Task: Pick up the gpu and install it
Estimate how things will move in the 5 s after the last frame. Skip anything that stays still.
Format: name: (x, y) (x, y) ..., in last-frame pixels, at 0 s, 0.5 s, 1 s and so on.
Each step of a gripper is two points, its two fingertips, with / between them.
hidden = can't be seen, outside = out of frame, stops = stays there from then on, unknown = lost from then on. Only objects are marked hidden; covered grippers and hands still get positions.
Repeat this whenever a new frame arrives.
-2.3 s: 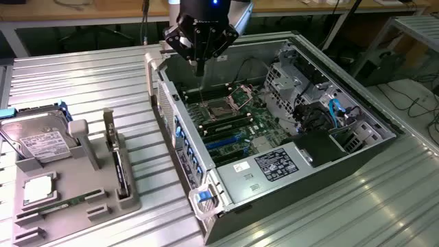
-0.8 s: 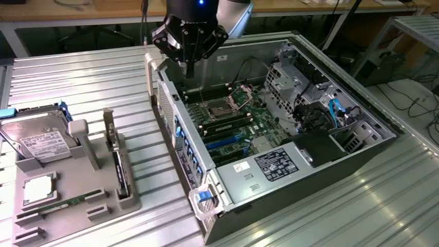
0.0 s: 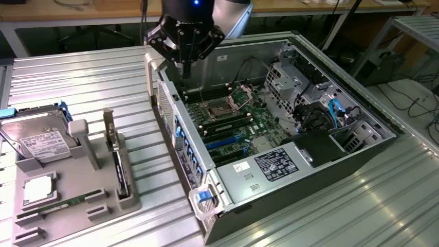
gripper: (185, 76)/(185, 76) (183, 76)/(183, 76) (180, 77)/(180, 77) (179, 77)/(178, 77) (177, 77)/(177, 77) (176, 78)/(175, 78) (174, 78)/(173, 78) (172, 78)/(171, 78) (170, 79)/(169, 79) (168, 79)/(167, 79) (155, 81)/(154, 82)

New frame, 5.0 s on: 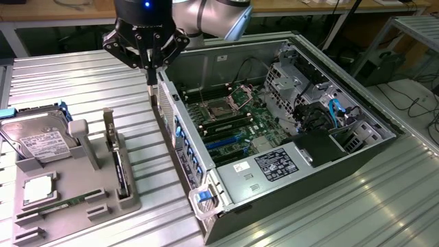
gripper: (155, 81)/(154, 82) (141, 84)/(141, 85) (137, 85)/(137, 86) (135, 86)/(134, 86) (132, 87)/(132, 87) (130, 87)/(129, 87) (127, 88)/(127, 88) (124, 89)/(124, 89) (121, 89)/(121, 89) (119, 90)/(118, 90) (115, 91)/(115, 91)

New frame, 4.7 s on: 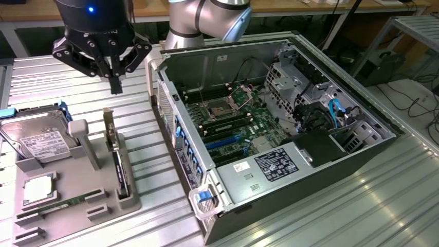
gripper: (117, 91)/(117, 91) (114, 92)/(114, 92) (111, 93)/(110, 93) (106, 94)/(106, 94) (100, 96)/(100, 96) (97, 97)/(97, 97) (97, 97)/(97, 97) (97, 97)/(97, 97) (97, 97)/(97, 97) (106, 96)/(89, 98) (111, 95)/(81, 101)

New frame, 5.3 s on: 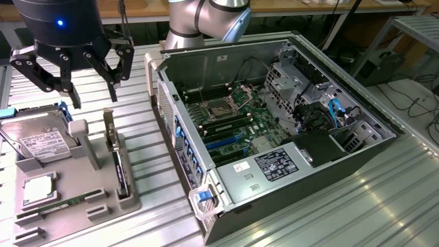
gripper: (112, 100)/(82, 106) (115, 103)/(80, 109) (116, 107)/(82, 115) (117, 111)/(84, 119) (117, 113)/(85, 120) (118, 115)/(86, 123) (118, 117)/(87, 125) (119, 119)/(88, 127) (120, 121)/(89, 129) (120, 123)/(90, 131) (121, 127)/(91, 135)

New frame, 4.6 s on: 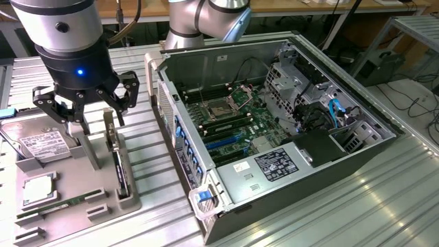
gripper: (120, 124)/(90, 131) (121, 129)/(91, 136) (123, 135)/(93, 143) (125, 141)/(95, 150) (126, 146)/(96, 155) (127, 148)/(97, 157) (127, 150)/(98, 159) (128, 152)/(100, 161) (128, 155)/(101, 164) (129, 158)/(102, 166) (130, 158)/(102, 166)

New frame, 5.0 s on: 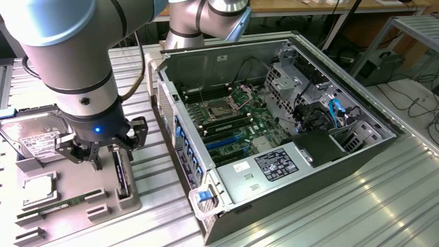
gripper: (130, 158)/(102, 166) (130, 159)/(102, 166) (130, 161)/(103, 168) (130, 162)/(104, 170) (131, 163)/(104, 171) (131, 164)/(105, 172) (131, 165)/(105, 173) (129, 166)/(110, 172) (129, 167)/(111, 172) (127, 167)/(113, 171) (125, 168)/(115, 171)

